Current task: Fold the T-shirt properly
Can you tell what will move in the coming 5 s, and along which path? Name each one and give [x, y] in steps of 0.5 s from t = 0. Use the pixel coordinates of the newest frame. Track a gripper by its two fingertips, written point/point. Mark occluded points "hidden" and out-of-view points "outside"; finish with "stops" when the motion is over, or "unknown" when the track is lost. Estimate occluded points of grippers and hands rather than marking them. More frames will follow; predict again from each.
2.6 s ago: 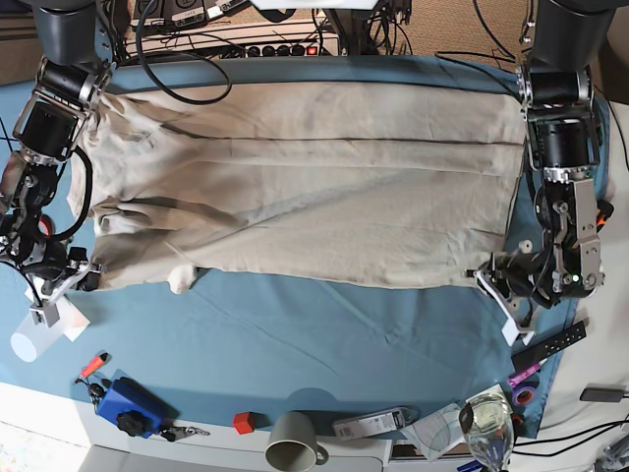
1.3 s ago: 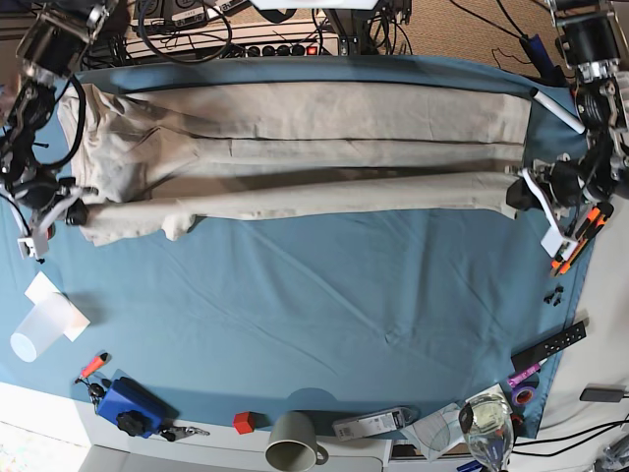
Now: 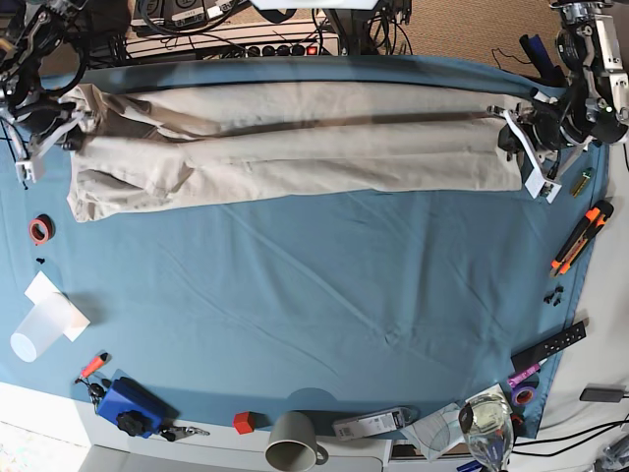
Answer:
beige T-shirt: [286, 144] [286, 143] [286, 143] [286, 143] [286, 143] [286, 143] [285, 143] [283, 143] [255, 144] [232, 146] [219, 147]
robot's left gripper: [501, 150]/[500, 149] [505, 139]/[504, 139] [507, 140]/[506, 140] [520, 146]/[500, 140] [537, 174]/[514, 166] [529, 144]/[498, 145] [495, 141]/[485, 142] [492, 147]/[487, 147] [460, 166]/[455, 163] [341, 165]/[337, 160] [261, 167]/[257, 161]
robot's right gripper: [80, 138]/[79, 138] [83, 124]/[82, 125] [90, 115]/[89, 115] [99, 110]/[87, 110] [86, 124]/[72, 126] [78, 123]/[64, 124] [78, 123]/[64, 124] [78, 124]/[64, 125] [77, 129]/[63, 130] [73, 130]/[60, 130] [70, 127]/[56, 128]

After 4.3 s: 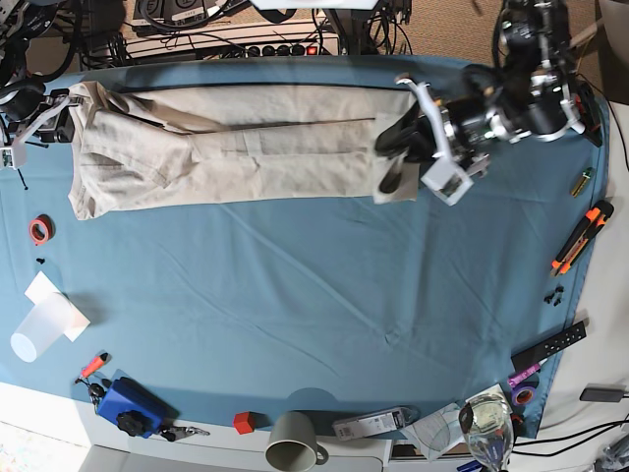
beige T-shirt: [238, 146] [222, 147] [215, 147] stops
robot's left gripper: [385, 156]/[381, 152] [278, 158]/[274, 152] [249, 164]/[244, 158] [259, 170]/[240, 148] [280, 145]/[280, 145] [314, 133]/[314, 133] [317, 142]/[317, 141] [320, 134]/[319, 133] stops
robot's right gripper: [74, 127]/[60, 128] [70, 127]/[56, 128] [70, 129]/[56, 130] [69, 131]/[55, 132] [67, 141]/[53, 142] [63, 156]/[49, 157] [45, 163]/[31, 163] [43, 164]/[19, 162] [66, 161]/[51, 156] [81, 160]/[73, 153] [106, 150]/[94, 145]

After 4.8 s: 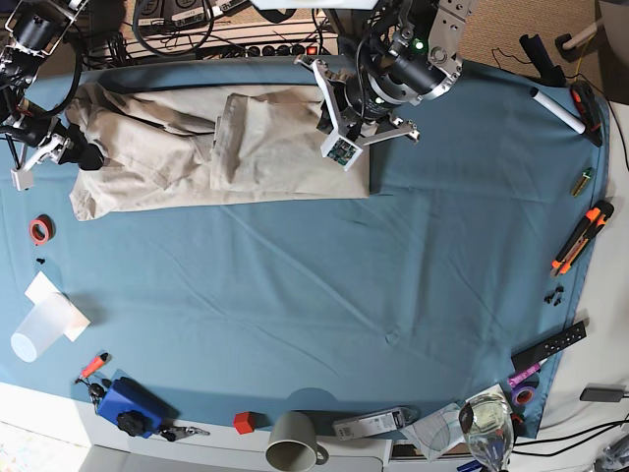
beige T-shirt: [216, 147] [216, 147] [216, 147] [218, 147] [205, 148] [147, 155] [148, 156] [169, 161] [186, 162] [197, 162] [199, 160]
robot's left gripper: [319, 131]/[319, 131] [319, 132]/[319, 131] [319, 132]/[318, 131] [323, 130]/[322, 130] [326, 130]/[325, 129] [327, 120]/[327, 120] [337, 102]/[337, 101] [337, 94]/[337, 94] stops
robot's right gripper: [106, 152]/[95, 147] [102, 151]/[90, 145] [85, 145]/[73, 138] [123, 156]/[111, 151] [120, 151]/[119, 150] [39, 177]/[37, 176] [53, 174]/[52, 173] [112, 183]/[109, 184] [192, 179]/[190, 181] [229, 166]/[218, 173] [258, 177]/[249, 189]

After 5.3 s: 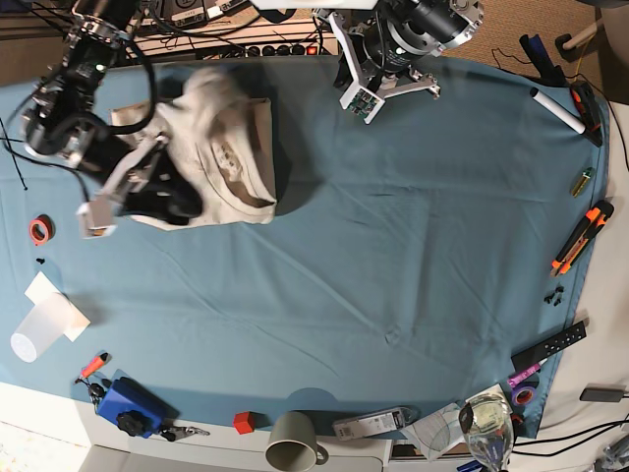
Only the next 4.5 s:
robot's left gripper: [335, 88]/[334, 88] [335, 88]/[334, 88] [335, 89]/[334, 89] [359, 114]/[359, 113] [465, 148]/[465, 148] [507, 70]/[506, 70] [498, 5]/[497, 5] outside [462, 1]/[462, 1] [454, 24]/[454, 24]
robot's right gripper: [211, 197]/[200, 207] [217, 147]/[207, 152] [223, 131]/[214, 137] [178, 158]/[165, 162] [148, 161]/[139, 164] [97, 119]/[97, 119] [125, 23]/[125, 23] outside [213, 13]/[213, 13] [209, 31]/[208, 31]

